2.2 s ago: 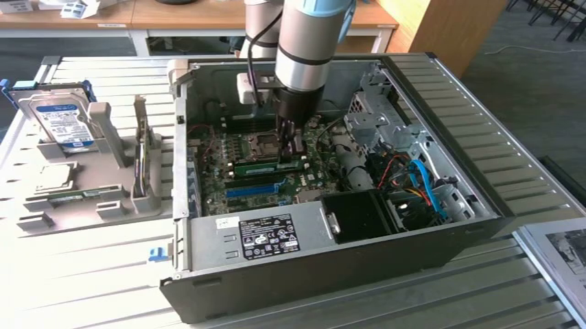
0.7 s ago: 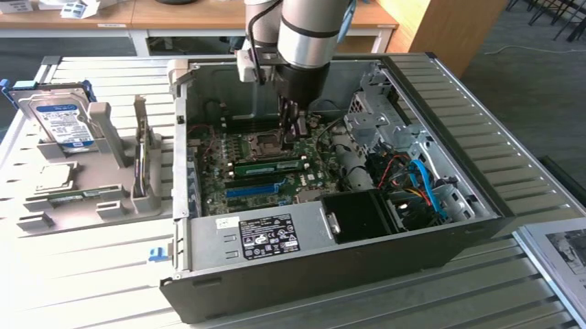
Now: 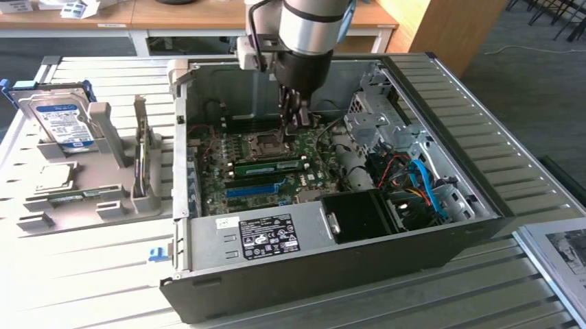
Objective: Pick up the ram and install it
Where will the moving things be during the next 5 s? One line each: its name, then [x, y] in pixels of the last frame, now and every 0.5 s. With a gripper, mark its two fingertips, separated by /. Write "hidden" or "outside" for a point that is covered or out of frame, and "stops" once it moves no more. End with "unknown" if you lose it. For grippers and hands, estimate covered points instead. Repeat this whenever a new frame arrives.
black robot gripper: [289, 142]/[289, 139] [290, 137]/[290, 134] [291, 132]/[291, 129] [291, 128]/[291, 125] [292, 124]/[292, 121] [293, 120]/[293, 117] stops

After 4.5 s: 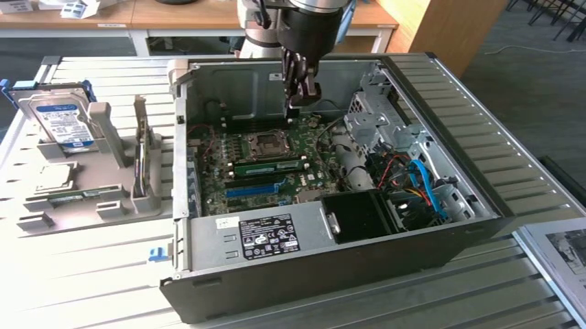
black robot gripper: [293, 118]/[293, 115] [293, 118]/[293, 115] [295, 118]/[295, 115] [298, 117]/[298, 114] [302, 117]/[302, 114] [307, 117]/[307, 114] [312, 116]/[312, 114] [317, 116]/[317, 113] [317, 117]/[317, 115] [316, 121]/[316, 118] [315, 124]/[315, 121]

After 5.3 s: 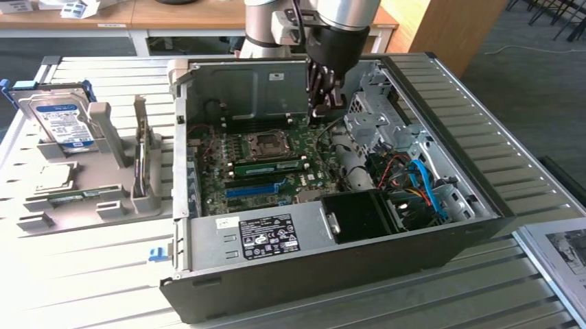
black robot gripper: [315, 125]/[315, 122] [314, 128]/[314, 125] [313, 131]/[313, 128] [313, 133]/[313, 130] [313, 135]/[313, 132] [312, 137]/[312, 134] [312, 139]/[312, 136] [311, 141]/[311, 138] [311, 143]/[311, 140] stops

